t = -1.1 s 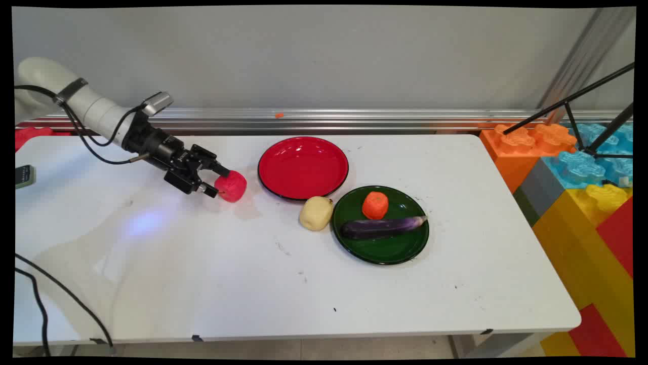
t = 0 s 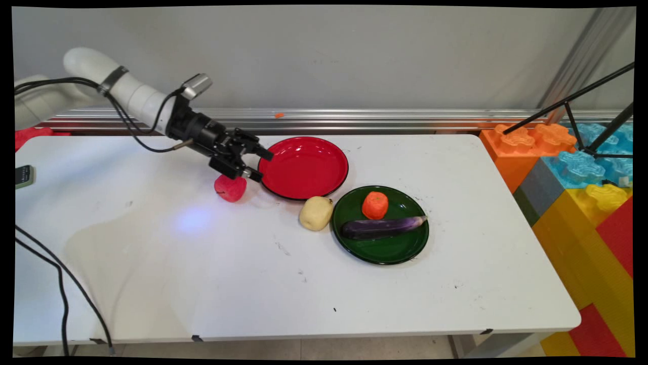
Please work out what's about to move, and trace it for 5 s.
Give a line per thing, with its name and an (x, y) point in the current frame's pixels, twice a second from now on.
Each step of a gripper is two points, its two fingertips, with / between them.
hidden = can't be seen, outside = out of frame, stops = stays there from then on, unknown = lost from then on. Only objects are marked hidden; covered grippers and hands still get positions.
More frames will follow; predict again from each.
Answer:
orange fruit: (376, 206) (376, 206) (376, 206) (376, 206) (376, 206) (376, 206) (376, 206) (376, 206) (376, 207) (372, 203) (361, 201)
robot gripper: (260, 178)/(272, 157) (286, 182)/(296, 160) (313, 188)/(320, 166) (329, 194)/(335, 173) (346, 200)/(350, 180) (360, 206)/(365, 185) (370, 209)/(374, 188) (376, 210)/(378, 193) (379, 209)/(380, 196) (375, 205)/(377, 192) (362, 203)/(367, 189)

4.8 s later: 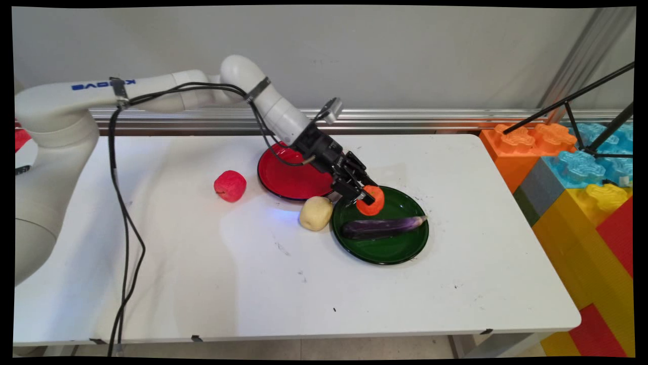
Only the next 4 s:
orange fruit: (370, 200) (348, 204) (326, 207) (303, 211) (285, 216) (277, 223) (270, 228) stops
robot gripper: (372, 202)/(376, 188) (348, 206)/(355, 191) (324, 209)/(334, 193) (299, 213)/(312, 197) (280, 218)/(294, 202) (272, 225)/(286, 208) (265, 230)/(279, 214) stops

